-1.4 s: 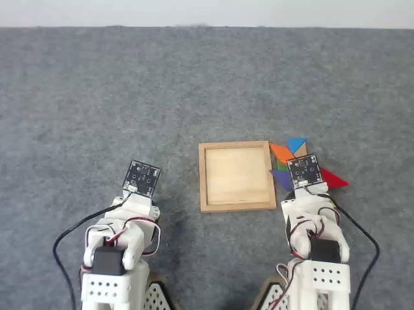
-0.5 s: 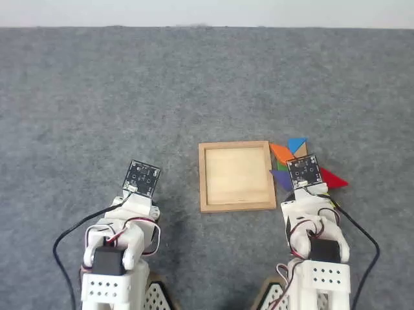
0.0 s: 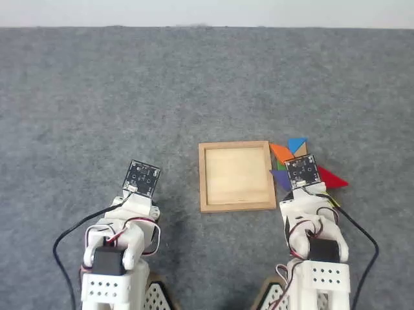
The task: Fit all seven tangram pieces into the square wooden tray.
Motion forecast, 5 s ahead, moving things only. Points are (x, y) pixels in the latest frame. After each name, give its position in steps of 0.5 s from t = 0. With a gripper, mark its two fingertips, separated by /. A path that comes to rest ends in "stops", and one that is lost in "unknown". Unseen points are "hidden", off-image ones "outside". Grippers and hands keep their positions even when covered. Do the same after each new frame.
large yellow triangle: (311, 197) (311, 197) (311, 197) (313, 197) (322, 197) (332, 197) (339, 197) (339, 197) (338, 193) (337, 188) (336, 192)
right gripper: (299, 202)/(305, 201) (301, 194)/(307, 194) (303, 186)/(309, 187) (306, 179)/(313, 182) (317, 179)/(325, 183) (328, 178)/(336, 184) (337, 178)/(346, 185) (340, 179)/(349, 187) (344, 178)/(354, 186) (349, 175)/(358, 183) (296, 150)/(309, 151)

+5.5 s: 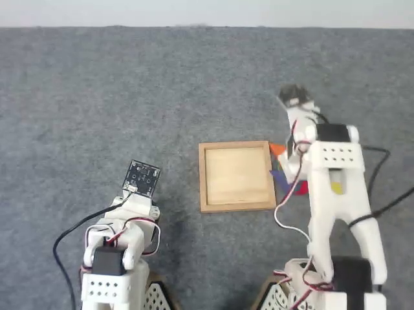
large yellow triangle: (336, 192) (340, 199) (345, 207) (346, 209) (346, 210) (347, 212) (347, 212) (349, 211) (351, 212) (352, 216) (353, 221)
right gripper: (305, 174)/(320, 169) (318, 190)/(333, 182) (330, 206)/(346, 196) (335, 206)/(352, 195) (336, 212)/(354, 198) (336, 223)/(353, 204) (337, 223)/(355, 205) (339, 221)/(357, 204) (341, 223)/(359, 207) (344, 230)/(361, 213) (348, 240)/(365, 222)

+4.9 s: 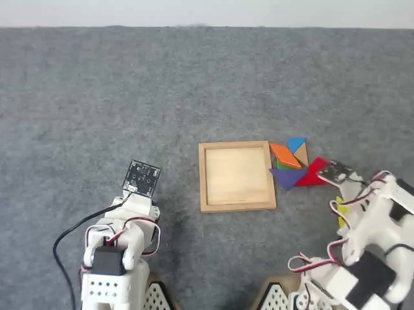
right gripper: (347, 240)/(364, 222) (351, 243)/(367, 225) (343, 240)/(361, 220) (344, 239)/(361, 219) (345, 238)/(360, 218) (346, 240)/(360, 219) (348, 242)/(361, 219) (349, 242)/(361, 220) (354, 244)/(366, 221) (350, 236)/(363, 217) (342, 225)/(359, 212)

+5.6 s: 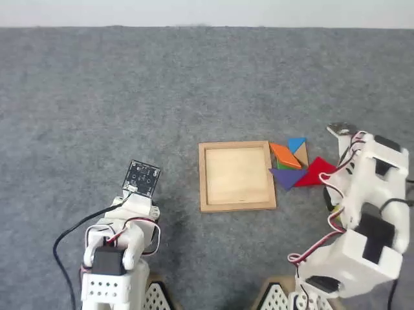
large yellow triangle: (349, 214) (346, 213) (344, 211) (342, 210) (341, 209) (340, 209) (341, 210) (342, 212) (342, 211) (343, 210) (349, 198)
right gripper: (332, 212)/(354, 205) (330, 210)/(352, 205) (327, 208)/(350, 204) (326, 206)/(349, 204) (327, 203)/(351, 202) (326, 204)/(350, 202) (324, 211)/(348, 208) (322, 216)/(347, 213) (323, 214)/(347, 212) (323, 211)/(348, 211) (340, 211)/(363, 216)

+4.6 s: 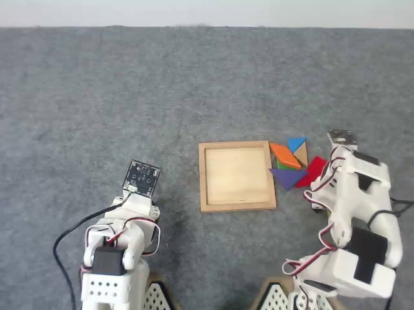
large yellow triangle: (343, 209) (350, 195) (349, 197) (347, 195) (347, 195) (347, 195) (346, 194) (346, 194) (346, 195) (344, 190) (320, 178)
right gripper: (323, 211)/(348, 211) (344, 211)/(366, 217) (337, 191)/(358, 201) (331, 191)/(352, 200) (330, 191)/(351, 201) (330, 191)/(351, 201) (329, 189)/(349, 198) (328, 188)/(348, 196) (330, 190)/(348, 199) (330, 183)/(347, 193) (306, 174)/(323, 180)

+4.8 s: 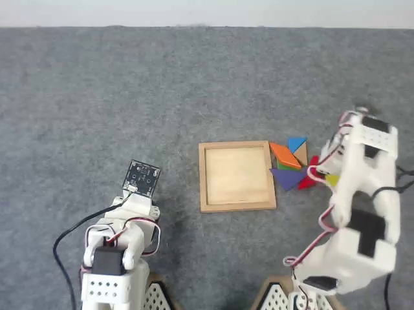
large yellow triangle: (343, 183) (286, 172) hidden hidden hidden (235, 161) stops
large red triangle: (322, 172) (322, 172) (322, 172) (322, 172) (322, 172) (322, 172) (322, 172) (323, 171) (324, 168) (335, 162) (337, 160)
right gripper: (329, 174)/(345, 185) (272, 173)/(290, 172) (249, 176)/(262, 166) (235, 180)/(241, 163) (232, 179)/(236, 158) (234, 176)/(236, 152) (266, 159)/(278, 139) (291, 156)/(309, 147) (311, 163)/(331, 169) (324, 153)/(341, 168) (325, 140)/(340, 157)

